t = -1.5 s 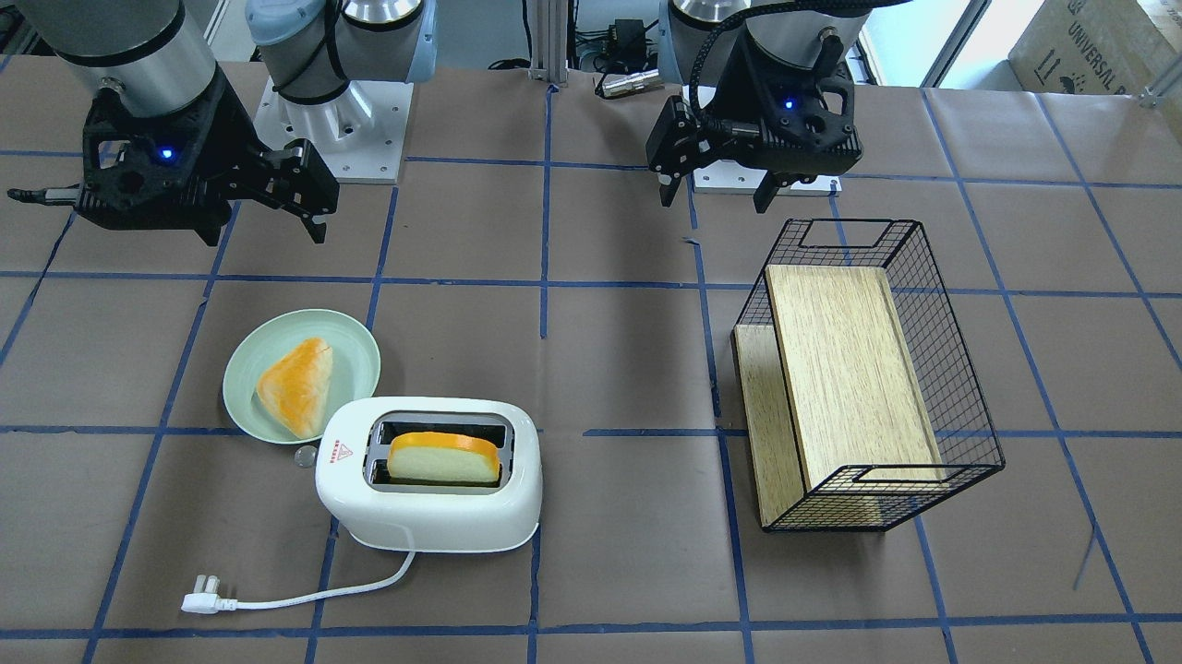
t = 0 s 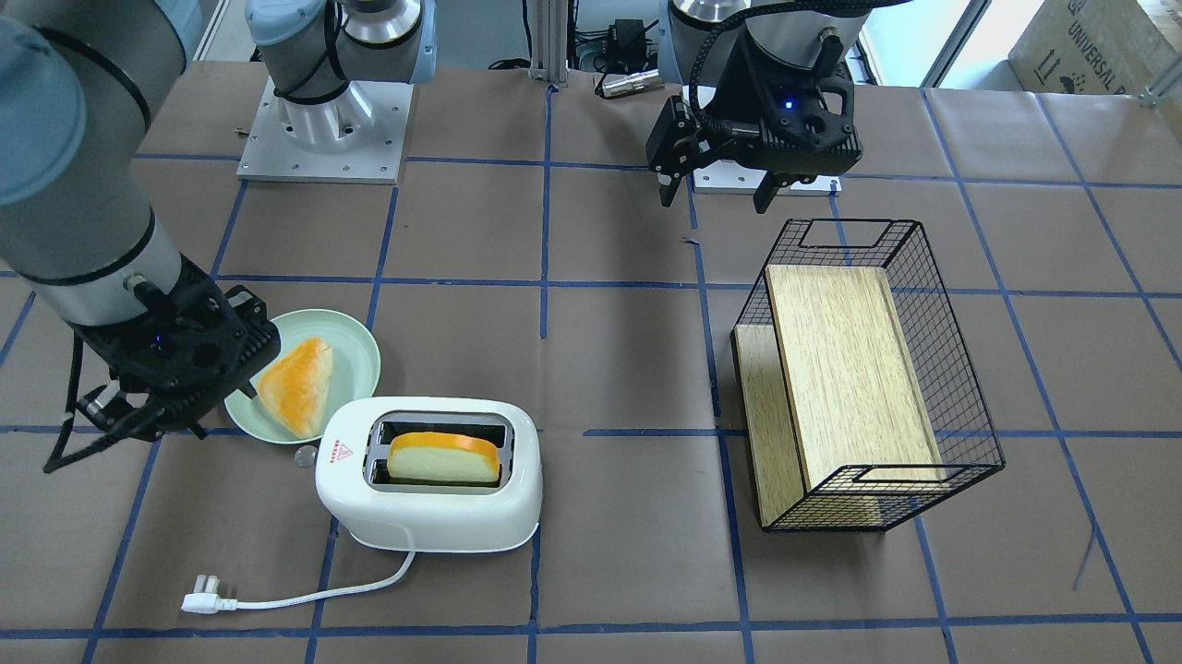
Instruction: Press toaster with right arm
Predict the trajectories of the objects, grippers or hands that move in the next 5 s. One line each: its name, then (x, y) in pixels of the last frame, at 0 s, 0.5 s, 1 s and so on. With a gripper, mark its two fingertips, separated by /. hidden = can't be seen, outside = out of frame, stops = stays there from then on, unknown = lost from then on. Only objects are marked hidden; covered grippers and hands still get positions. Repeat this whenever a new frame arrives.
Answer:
left gripper: (253, 395)/(201, 437) (286, 419)/(250, 456) (318, 441)/(296, 474) (316, 445)/(297, 478) (319, 451)/(301, 484) (323, 459)/(306, 490) (327, 465)/(310, 495) stops

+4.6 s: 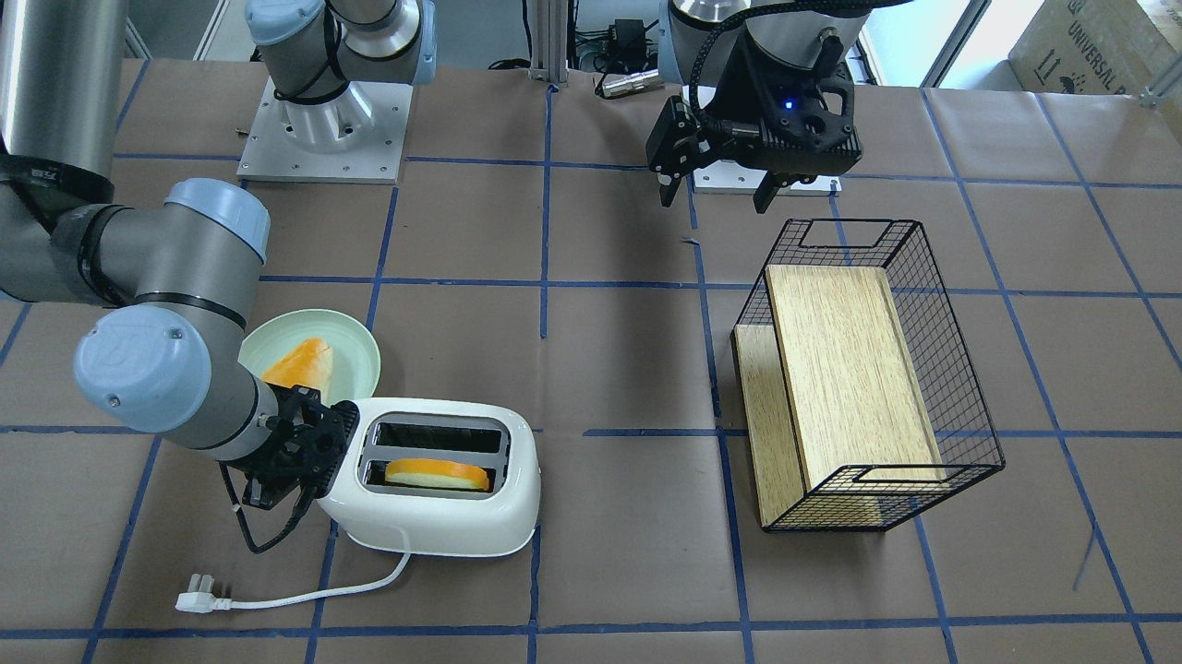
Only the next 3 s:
left gripper: (327, 469)/(312, 500) (327, 469)/(312, 500) (323, 430)/(296, 467) (316, 369)/(271, 413) (309, 308)/(245, 360) (319, 244)/(231, 285) (331, 210)/(227, 238)

